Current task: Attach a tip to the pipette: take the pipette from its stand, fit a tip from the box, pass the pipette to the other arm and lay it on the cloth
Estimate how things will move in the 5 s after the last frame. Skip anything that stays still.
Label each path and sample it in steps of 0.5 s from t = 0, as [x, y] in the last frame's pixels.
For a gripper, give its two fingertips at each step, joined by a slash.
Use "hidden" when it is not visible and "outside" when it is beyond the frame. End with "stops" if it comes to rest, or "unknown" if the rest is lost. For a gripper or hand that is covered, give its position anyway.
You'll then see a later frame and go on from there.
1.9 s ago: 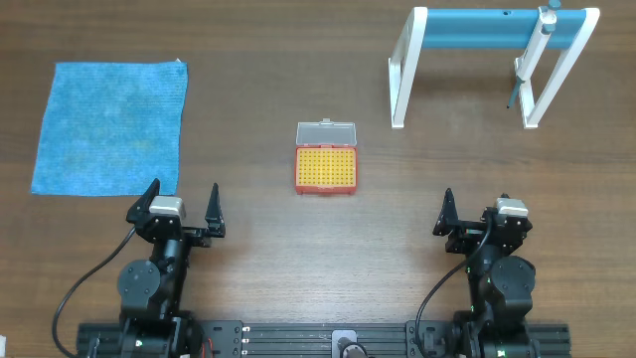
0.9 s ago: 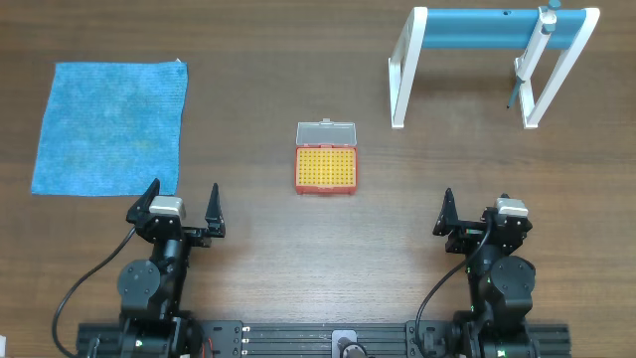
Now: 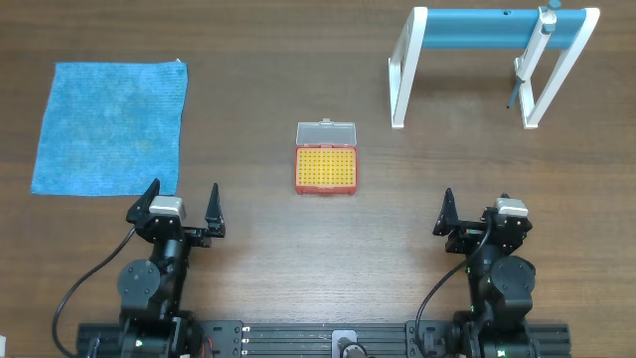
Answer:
white and blue pipette: [533, 54] [533, 54] [533, 54] [533, 54] [533, 54] [533, 54] [533, 54] [534, 54] [539, 52] [465, 78] [391, 103]
right gripper: [448, 188]/[504, 193] [448, 188]/[504, 193] [450, 187]/[505, 193] [467, 175]/[523, 182] [513, 103]/[562, 107] [509, 72]/[555, 78] [508, 60]/[550, 67] [521, 58]/[538, 63] [525, 56]/[542, 61] [452, 85]/[466, 87] [380, 115]/[391, 112]

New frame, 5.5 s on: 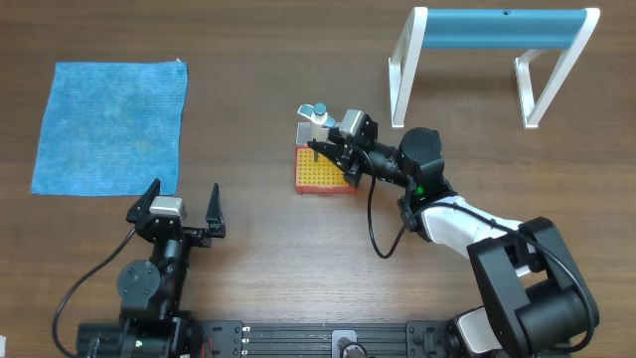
white and blue pipette: [317, 129] [318, 131] [319, 131] [319, 131] [318, 133] [317, 133] [317, 133] [319, 120] [303, 105] [298, 116] [298, 126]
yellow pipette tip: [319, 166] [319, 166] [319, 166] [319, 166] [319, 166] [319, 166] [319, 166] [317, 153] [305, 160] [302, 187] [304, 200]
right gripper: [308, 144]/[315, 138] [309, 146]/[316, 140] [309, 146]/[317, 140] [309, 145]/[317, 140] [308, 146]/[316, 141] [307, 147]/[315, 141] [308, 147]/[315, 141] [308, 132]/[316, 127] [292, 125]/[300, 120] [287, 140]/[295, 134] [288, 150]/[295, 144]

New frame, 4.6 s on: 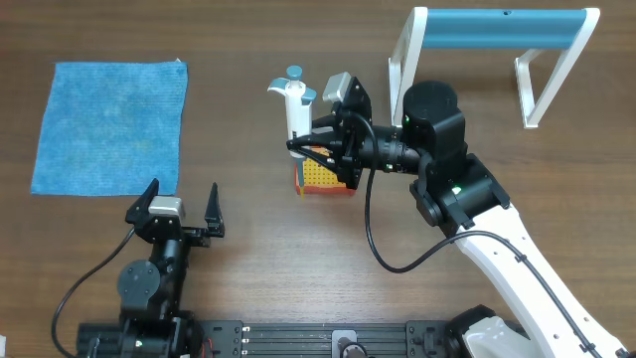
white and blue pipette: [297, 119] [298, 127] [306, 140] [317, 139] [316, 134] [300, 144] [291, 149] [284, 145] [249, 173] [205, 165] [155, 133]
yellow pipette tip: [302, 193] [305, 202] [311, 220] [319, 222] [314, 220] [301, 231] [294, 237] [287, 243] [257, 266] [212, 252] [157, 213]
left gripper: [156, 179]/[215, 182] [151, 179]/[210, 181] [217, 179]/[255, 211] [207, 171]/[225, 189] [293, 107]/[297, 150] [300, 124]/[312, 158] [302, 140]/[311, 144] [297, 127]/[304, 130] [259, 147]/[266, 151] [209, 139]/[219, 142] [153, 111]/[166, 113]
right gripper: [286, 144]/[294, 138] [288, 151]/[295, 145] [297, 166]/[303, 159] [307, 165]/[313, 158] [306, 161]/[312, 154] [289, 173]/[296, 166] [282, 179]/[289, 172] [308, 172]/[310, 135] [420, 192]/[468, 165] [459, 194]/[522, 177] [450, 185]/[507, 176]

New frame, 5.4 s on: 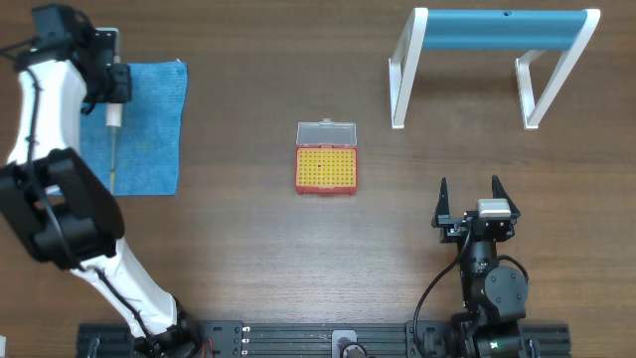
white and blue pipette: [114, 107] [149, 112] [163, 118] stops
yellow pipette tip: [112, 182] [143, 182] [160, 185] stops
left gripper: [107, 89]/[123, 89] [144, 96]/[158, 96] [153, 100]/[177, 100] [86, 52]/[132, 54] [14, 89]/[93, 93] [79, 217]/[159, 211] [133, 174]/[197, 178] [158, 174]/[214, 180] [161, 176]/[216, 182] stops

